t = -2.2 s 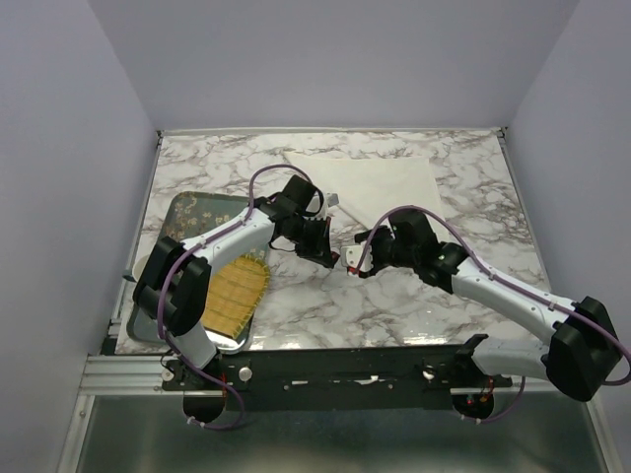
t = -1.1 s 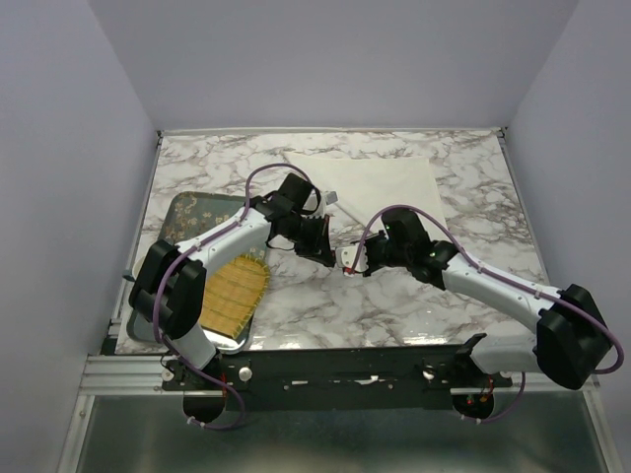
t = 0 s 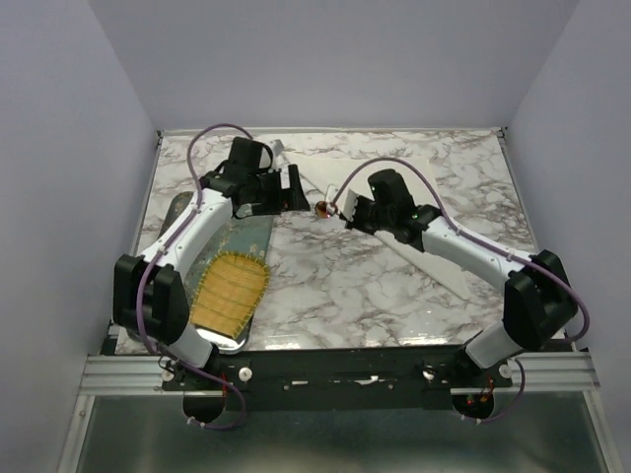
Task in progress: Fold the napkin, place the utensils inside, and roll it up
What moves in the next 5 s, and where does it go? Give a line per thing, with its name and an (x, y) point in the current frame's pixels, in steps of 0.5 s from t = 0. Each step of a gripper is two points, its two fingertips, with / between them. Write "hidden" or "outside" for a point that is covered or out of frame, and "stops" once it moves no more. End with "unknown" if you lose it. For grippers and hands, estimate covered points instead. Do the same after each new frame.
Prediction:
iridescent metal spoon: (344, 220) (361, 198) (366, 208) (367, 209) (367, 210) stops
robot's left gripper: (283, 211)/(310, 208) (265, 207)/(292, 202) (270, 210)/(296, 205) (272, 212)/(299, 207) (274, 211)/(300, 206) (275, 210)/(300, 205) (276, 209)/(301, 205) (285, 201)/(304, 192) (284, 165)/(295, 158) (277, 162)/(285, 154) (282, 159)/(287, 153)
robot's right gripper: (348, 218)/(348, 218) (352, 201)/(352, 201) (369, 207)/(369, 207) (364, 210)/(364, 210) (363, 213)/(363, 213) (363, 215)/(363, 215) (362, 216)/(364, 214) (368, 199)/(375, 196) (378, 214)/(386, 212) stops

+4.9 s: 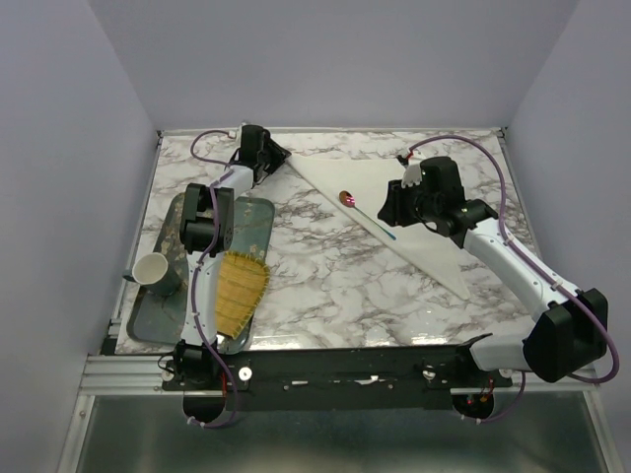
white cloth napkin: (394, 202) (394, 202) (396, 204) (402, 208) (404, 209) stops
robot's left gripper: (281, 160)/(287, 153) (286, 156)/(286, 156) (321, 153)/(321, 153) (366, 185)/(366, 185) (384, 192)/(384, 192) (388, 198)/(388, 198) (388, 214)/(388, 214) (386, 219)/(386, 219) (383, 216)/(402, 213) (380, 209)/(398, 210) (320, 188)/(339, 189)
robot's right gripper: (379, 215)/(386, 213) (379, 215)/(386, 213) (384, 222)/(391, 222) (403, 228)/(412, 229) (408, 231)/(418, 233) (410, 234)/(419, 236) (409, 235)/(418, 238) (406, 238)/(415, 241) (409, 235)/(418, 239) (441, 256)/(452, 273) (451, 286)/(456, 307)

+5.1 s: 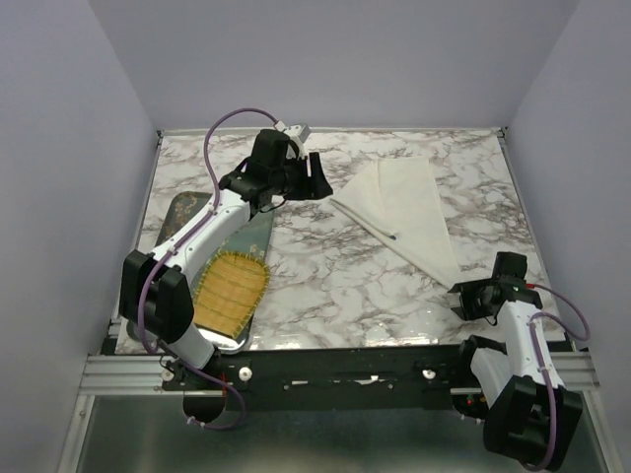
white cloth napkin: (406, 211) (406, 211) (406, 211) (406, 211) (401, 206) (395, 199) (391, 196) stops
robot's left gripper: (314, 191)/(333, 191) (319, 194)/(335, 195) (318, 194)/(334, 194) (318, 193)/(333, 193) (319, 195)/(335, 195) (319, 197)/(334, 196) (318, 199)/(333, 198) (317, 201)/(333, 200) (317, 202)/(333, 200) (317, 203)/(333, 202) (326, 198)/(346, 192)
robot's right gripper: (452, 293)/(454, 307) (454, 282)/(457, 304) (460, 282)/(461, 299) (462, 289)/(462, 292) (459, 253)/(459, 253) (402, 182)/(402, 182) (372, 177)/(372, 177) (355, 188)/(355, 188) (351, 188)/(351, 188) (344, 194)/(346, 193) (353, 178)/(364, 178)

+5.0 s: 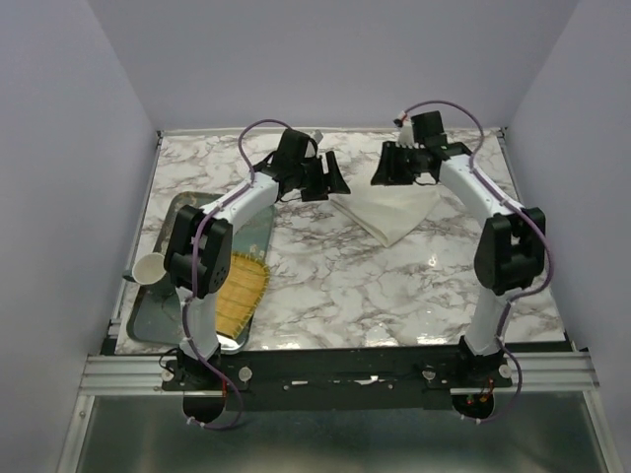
robot's left gripper: (329, 196)/(349, 190) (339, 188)/(357, 182) (336, 191)/(354, 185) (335, 191)/(351, 187) (336, 194)/(349, 191) (333, 196)/(351, 191) (338, 194)/(344, 192) (338, 191)/(338, 191) (335, 194)/(335, 194) (332, 194)/(337, 193) (329, 188)/(335, 187)
robot's right gripper: (372, 183)/(384, 184) (421, 201)/(428, 205) (424, 197)/(436, 201) (425, 199)/(437, 202) (427, 198)/(433, 199) (429, 195)/(429, 195) (427, 189)/(427, 189) (425, 187)/(426, 187) (421, 189)/(427, 190) (422, 188)/(437, 192) (378, 207)/(403, 210)

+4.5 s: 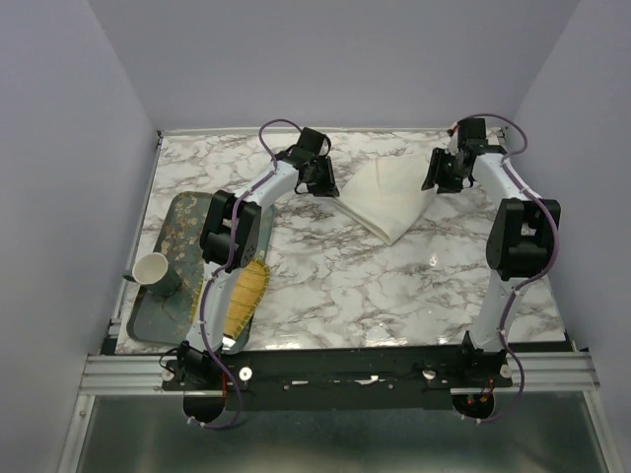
robot's left gripper: (333, 194)/(337, 193) (329, 189)/(336, 188) (347, 191)/(347, 191) (343, 193)/(344, 193) (343, 193)/(343, 193) (335, 189)/(336, 189) (299, 191)/(301, 190) stops
robot's right gripper: (423, 189)/(436, 192) (379, 207)/(404, 210) (380, 215)/(384, 216) (379, 222)/(383, 223) (381, 228)/(385, 229) (369, 212)/(391, 210) (353, 219)/(371, 205) (362, 226)/(374, 215) (364, 224)/(373, 215) (361, 223)/(371, 214) (360, 222)/(363, 221)

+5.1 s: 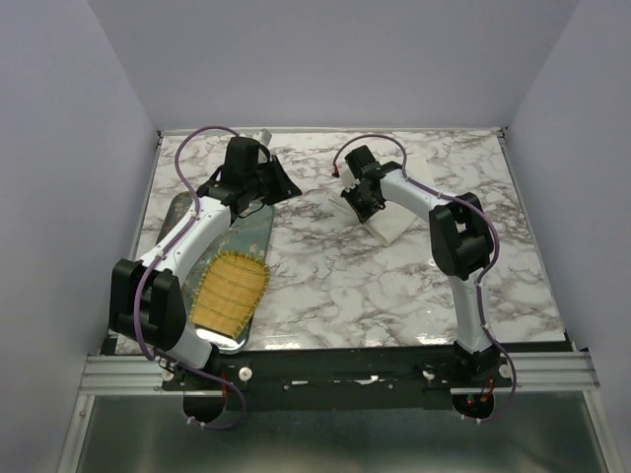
white cloth napkin: (386, 194) (376, 208) (367, 220) (367, 220) (367, 220) (367, 220) (367, 220) stops
robot's left gripper: (298, 192)/(300, 191) (298, 211)/(304, 209) (305, 241)/(323, 233) (312, 231)/(331, 217) (312, 227)/(328, 215) (316, 219)/(324, 214) (319, 218)/(319, 218) (320, 226)/(320, 226) (321, 231)/(321, 231) stops
robot's right gripper: (360, 222)/(362, 221) (341, 232)/(341, 232) (334, 240)/(334, 240) (334, 240)/(334, 240) (334, 240)/(334, 240) (333, 240)/(333, 240) (334, 240)/(334, 240) (331, 238)/(343, 232) (327, 261)/(343, 247) (326, 253)/(345, 237) (333, 258)/(347, 245)

